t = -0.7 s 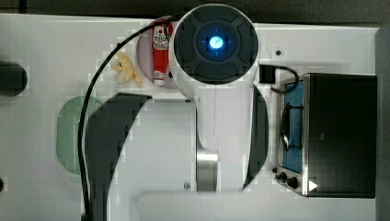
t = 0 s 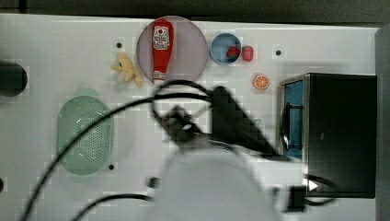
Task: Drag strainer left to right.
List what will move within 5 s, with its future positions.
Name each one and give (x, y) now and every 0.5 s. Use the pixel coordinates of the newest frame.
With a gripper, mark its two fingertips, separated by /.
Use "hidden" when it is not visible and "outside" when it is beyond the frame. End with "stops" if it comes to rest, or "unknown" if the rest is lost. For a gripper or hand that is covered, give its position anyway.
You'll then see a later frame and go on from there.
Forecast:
green oval strainer: (85, 135) (85, 135) (85, 135) (85, 135) (85, 135) (87, 134) (89, 133) (103, 132) (125, 135) (154, 135) (177, 134)
gripper: (217, 163)/(183, 123) (118, 153)/(95, 123) (64, 165)/(52, 133) (70, 155)/(67, 127) (104, 146)/(104, 122) (105, 148)/(107, 123) (107, 146)/(108, 122) (122, 142)/(125, 118) (142, 147)/(145, 123) (169, 147)/(173, 123) (193, 145)/(195, 120)

